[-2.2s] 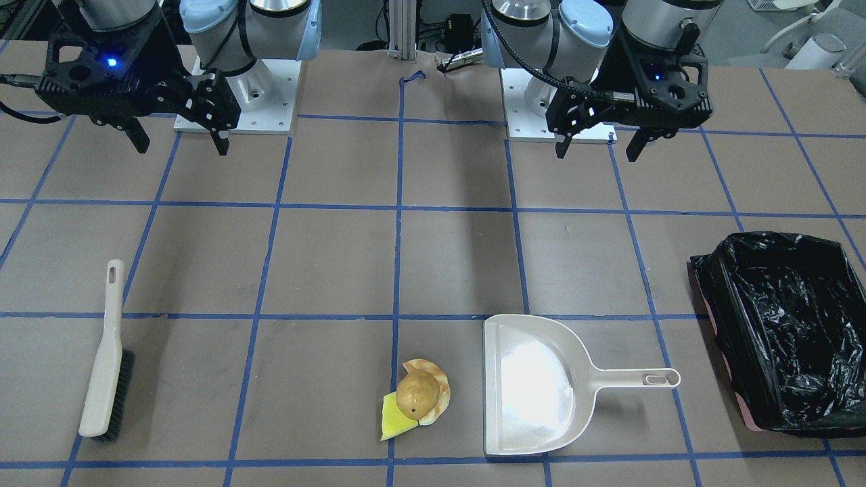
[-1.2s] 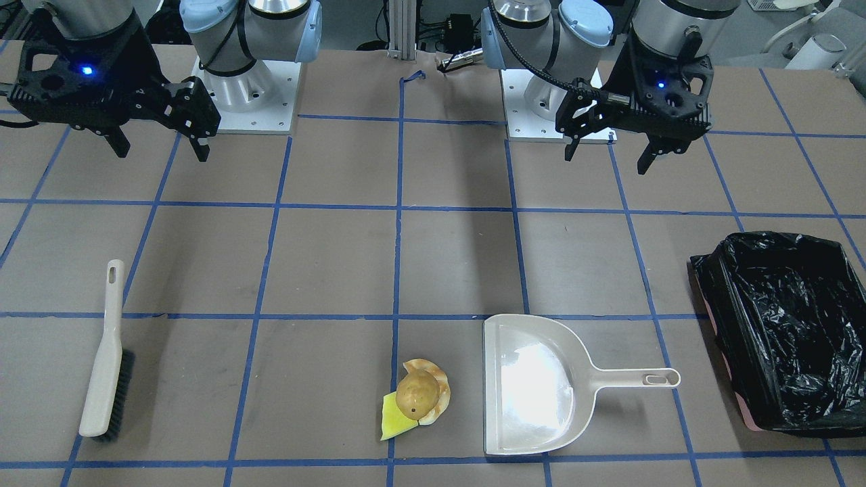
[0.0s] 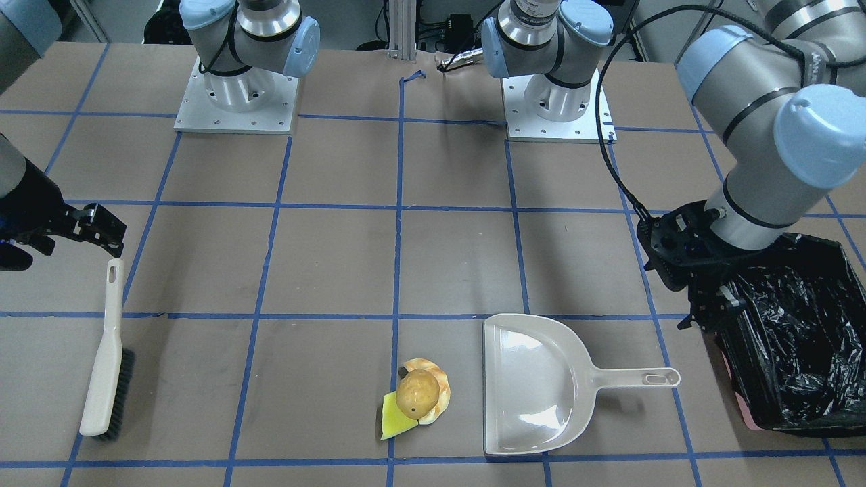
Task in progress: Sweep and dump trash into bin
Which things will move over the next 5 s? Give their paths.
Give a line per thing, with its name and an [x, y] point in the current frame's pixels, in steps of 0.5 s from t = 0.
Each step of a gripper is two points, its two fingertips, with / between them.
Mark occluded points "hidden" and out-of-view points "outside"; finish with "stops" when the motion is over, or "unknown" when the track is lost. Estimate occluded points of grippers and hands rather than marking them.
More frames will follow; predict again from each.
white hand brush: [107, 357] [107, 357] [107, 357] [107, 357] [107, 357] [107, 357] [107, 357] [111, 357] [118, 356] [125, 356] [172, 357]
robot's left gripper: [681, 323]/[649, 270] [684, 363]/[664, 309] [667, 387]/[655, 332] [656, 402]/[644, 348] [652, 400]/[637, 347] [646, 393]/[635, 353] [640, 384]/[635, 365] [645, 385]/[640, 366] stops
robot's right gripper: [119, 250]/[54, 248] [131, 284]/[72, 282] [134, 292]/[77, 293] [144, 293]/[90, 294] [136, 290]/[92, 290] [135, 294]/[99, 294] [135, 301]/[103, 301] [137, 304]/[111, 304] [131, 302]/[117, 302] [147, 301]/[133, 301] [221, 302]/[207, 304]

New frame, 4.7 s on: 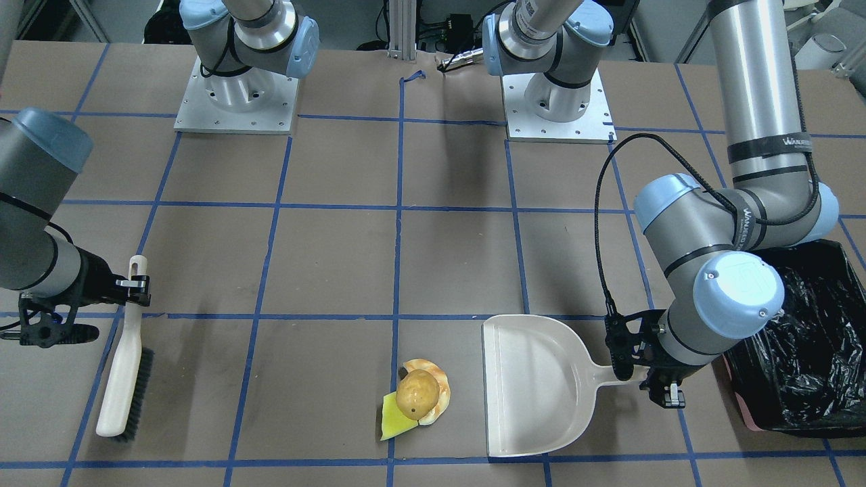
white hand brush: [127, 356] [197, 358] [267, 360] [338, 362] [360, 360] [384, 359] [411, 359] [439, 360] [463, 359] [485, 359] [503, 359]
yellow-brown potato: [417, 395] [417, 395] [417, 395] [417, 395] [417, 395] [424, 395] [446, 396] [469, 396] [494, 396] [519, 395] [543, 394]
yellow sponge piece: [398, 417] [398, 417] [398, 417] [398, 417] [398, 417] [405, 417] [429, 419] [453, 420] [478, 420] [502, 420] [525, 419]
curved croissant: [430, 388] [430, 388] [430, 388] [430, 388] [430, 388] [437, 388] [460, 388] [482, 388] [505, 388] [528, 387] [549, 387]
robot's right gripper: [168, 302]/[153, 303] [257, 302]/[242, 303] [316, 301]/[302, 300] [357, 310]/[343, 309] [377, 311]/[364, 309] [401, 308]/[388, 307] [435, 311]/[421, 309] [472, 310]/[459, 308] [501, 313]/[488, 310] [528, 308]/[515, 305] [525, 309]/[511, 306]

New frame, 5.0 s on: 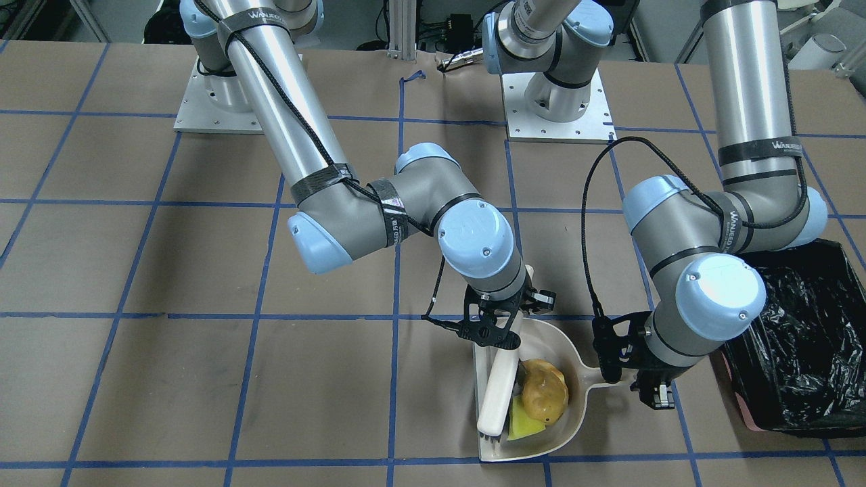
white hand brush: [506, 358] [467, 362] [398, 362] [276, 357] [203, 355] [153, 354] [113, 354] [108, 357] [104, 360] [107, 357] [111, 354]
white dustpan: [549, 387] [549, 389] [556, 391] [579, 396] [630, 380] [694, 355] [753, 331] [795, 308] [836, 285] [848, 287] [860, 288]
yellow-brown potato: [543, 394] [543, 394] [552, 395] [577, 400] [630, 384] [696, 359] [758, 335] [801, 313] [844, 291] [853, 291] [861, 292]
yellow sponge piece: [525, 419] [524, 420] [532, 424] [557, 432] [609, 417] [673, 393] [733, 368] [775, 344] [817, 319] [828, 319] [838, 318]
curved croissant: [549, 387] [549, 388] [557, 389] [577, 393] [627, 377] [691, 353] [751, 330] [794, 309] [838, 288] [849, 291] [859, 295]
robot's left gripper: [635, 386]/[630, 367] [634, 387]/[629, 367] [638, 386]/[633, 367] [662, 387]/[655, 367] [722, 378]/[712, 358] [789, 356]/[779, 336] [858, 333]/[848, 313] outside outside outside outside
robot's right gripper: [527, 308]/[513, 305] [500, 311]/[486, 308] [431, 313]/[417, 309] [310, 303]/[295, 300] [196, 292]/[181, 290] [147, 291]/[132, 290] [137, 301]/[122, 301] [128, 308]/[114, 307] [129, 307]/[114, 306] [129, 305]/[115, 305] [130, 305]/[96, 303]

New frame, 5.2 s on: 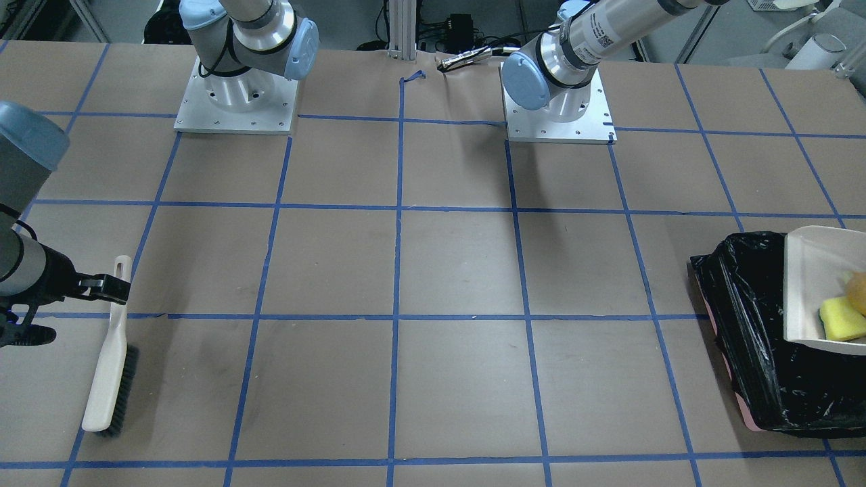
white dustpan: [865, 288] [865, 289] [865, 289] [864, 292] [864, 301] [863, 305] [861, 306] [840, 310] [787, 316] [734, 322] [676, 347]
yellow-brown potato: [865, 292] hidden hidden hidden [821, 281] [801, 280] [767, 278] [746, 277] stops
yellow sponge piece: [843, 318] [847, 316] [852, 314] [851, 314] [835, 318] [813, 315] [788, 309] [773, 304] stops
curved croissant: [865, 296] hidden hidden hidden [859, 308] [838, 304] [803, 297] [781, 292] stops
robot's left gripper: outside outside outside outside outside outside outside outside outside outside [769, 382]/[767, 361]
robot's right gripper: [124, 299]/[70, 296] [91, 280]/[27, 271] [85, 260]/[20, 241] [106, 256]/[41, 238] [141, 254]/[75, 241] [153, 241]/[85, 230] [170, 234]/[103, 224] [226, 235]/[159, 232] [239, 229]/[171, 228] [237, 213]/[168, 212] [236, 213]/[167, 212]

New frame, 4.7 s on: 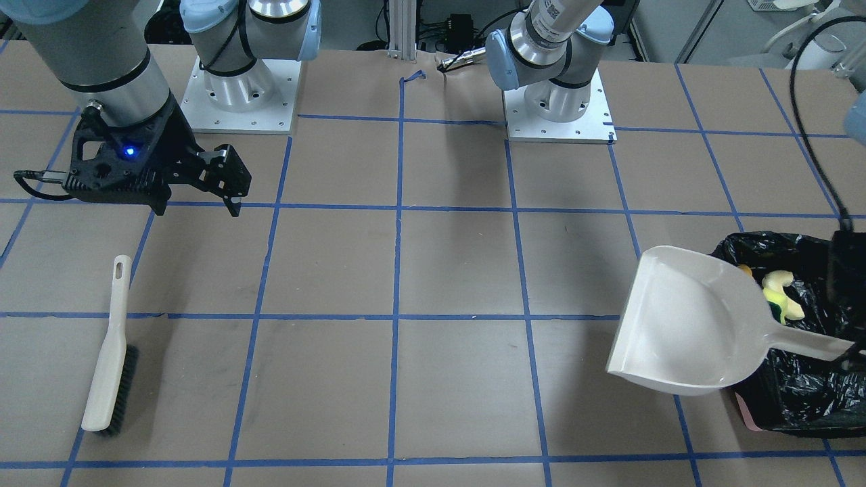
white dustpan: [714, 325] [653, 360] [596, 392] [579, 389] [565, 387] stops
robot's left gripper: [838, 369]/[837, 348] [747, 386]/[744, 365] [689, 397]/[683, 375] [661, 397]/[655, 377] [652, 391]/[648, 371] [649, 394]/[644, 367] [659, 397]/[644, 346] [659, 334]/[633, 281] [651, 275]/[604, 226] [645, 249]/[581, 213] [636, 222]/[569, 205]
robot's right gripper: [236, 213]/[168, 211] [236, 214]/[168, 212] [236, 213]/[168, 212] [224, 212]/[154, 208] [209, 212]/[137, 205] [215, 206]/[144, 202] [224, 198]/[153, 195] stops

